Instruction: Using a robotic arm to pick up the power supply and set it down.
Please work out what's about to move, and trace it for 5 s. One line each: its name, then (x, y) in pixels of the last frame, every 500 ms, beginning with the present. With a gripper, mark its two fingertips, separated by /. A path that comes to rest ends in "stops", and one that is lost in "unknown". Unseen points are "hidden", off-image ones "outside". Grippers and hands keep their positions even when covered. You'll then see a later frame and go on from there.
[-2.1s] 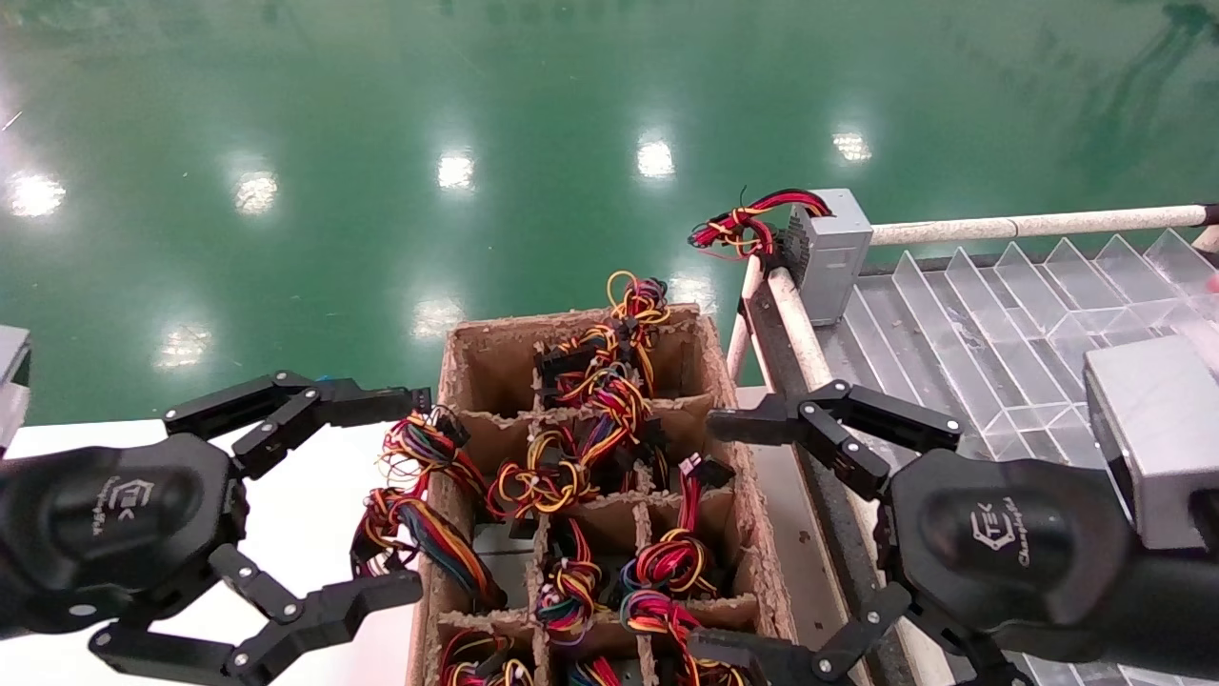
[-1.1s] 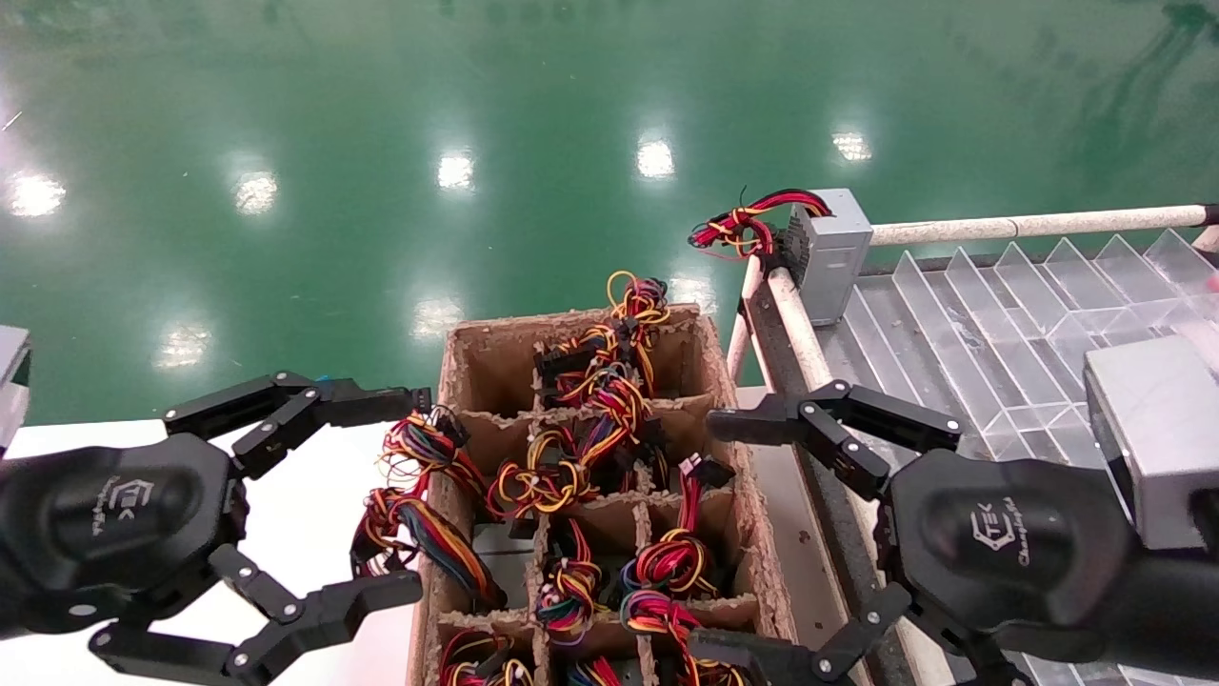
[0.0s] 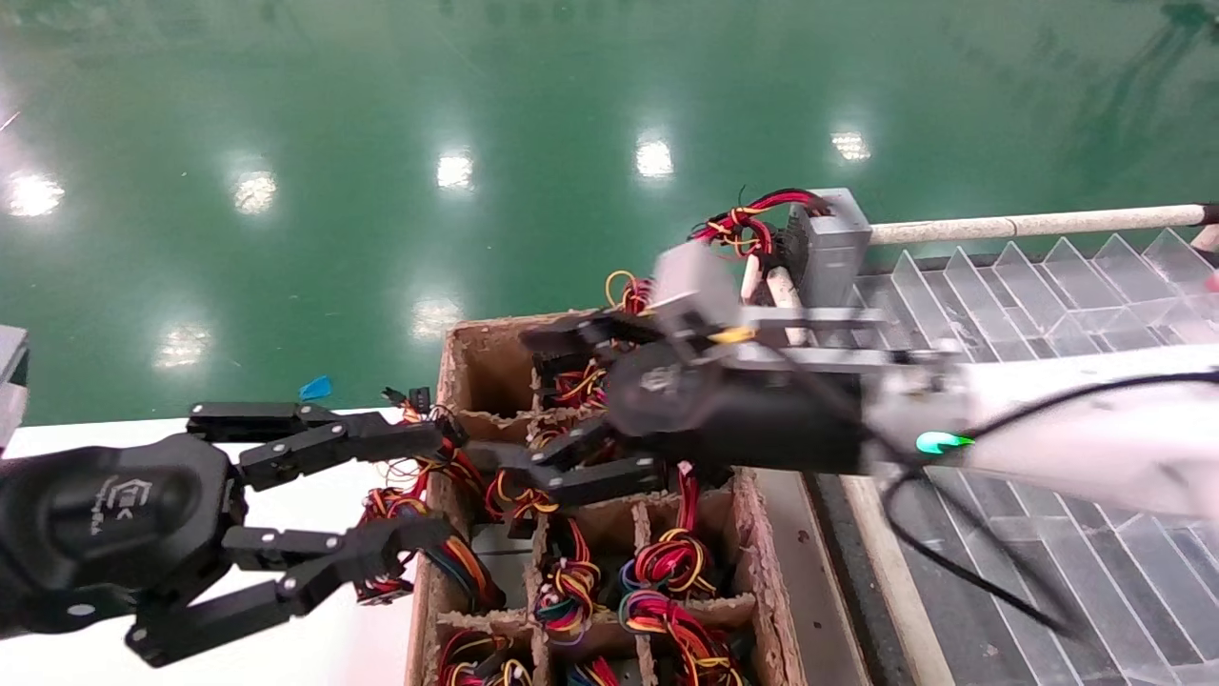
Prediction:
gray power supply with colored cables: (495, 534) (495, 534) (495, 534) (495, 534) (496, 527) (499, 460) (536, 286) (728, 271) (851, 265) (870, 276) (861, 283)
robot's left gripper: (441, 530)/(434, 430) (449, 493)/(446, 460) (449, 480)/(448, 471) stops
robot's right gripper: (506, 480)/(541, 386) (428, 511)/(459, 419) (440, 507)/(466, 429) (451, 496)/(465, 450) (466, 458)/(471, 441) (480, 323)/(484, 312) (524, 14)/outside outside (952, 101)/(958, 90) (959, 128)/(966, 119) (917, 130)/(924, 122)

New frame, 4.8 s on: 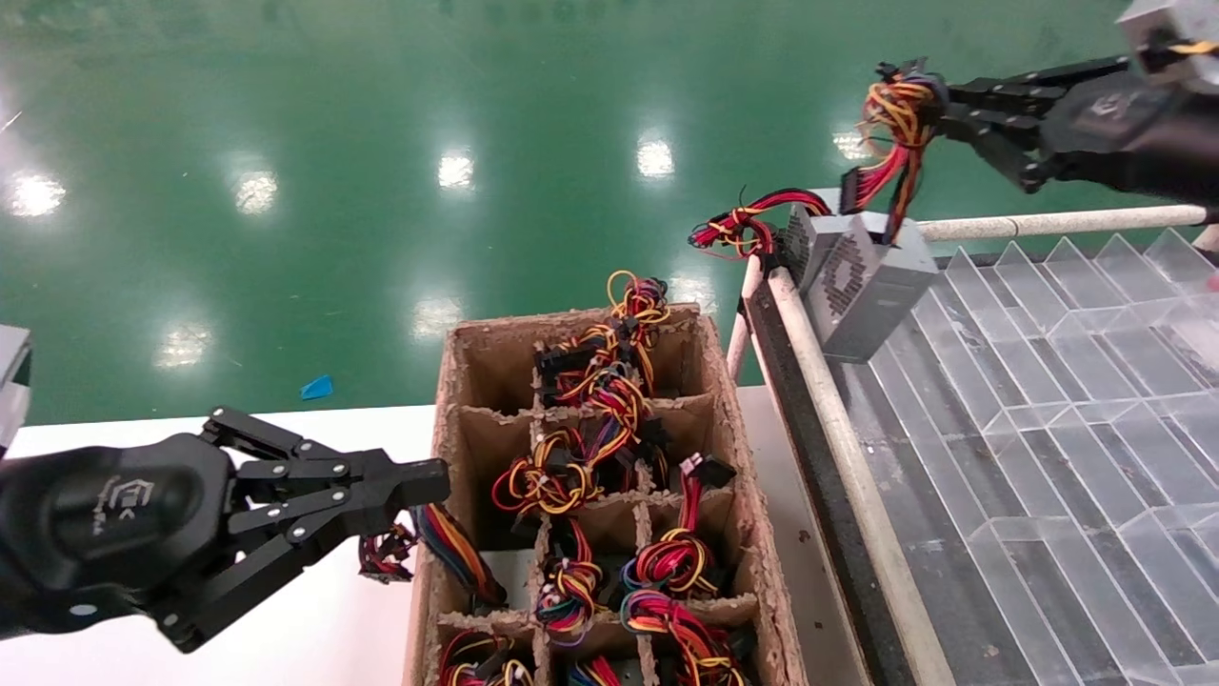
gray power supply with colored cables: (870, 278) (851, 289) (847, 296) stops
robot's left gripper: (449, 480)/(448, 471) (449, 480)/(448, 471) (449, 480)/(448, 471) (449, 480)/(448, 471) (449, 480)/(448, 471) (449, 481)/(448, 471) (448, 497)/(445, 456) (439, 536)/(431, 426) (422, 570)/(413, 405) (416, 580)/(407, 400) (416, 581)/(407, 400)
robot's right gripper: (938, 124)/(945, 116) (891, 146)/(898, 139) (870, 158)/(877, 150) (838, 180)/(853, 158) (826, 200)/(857, 147) (793, 255)/(833, 180) (767, 335)/(802, 245) (746, 478)/(766, 356) (738, 680)/(738, 495) (739, 672)/(739, 489) (739, 657)/(741, 480)

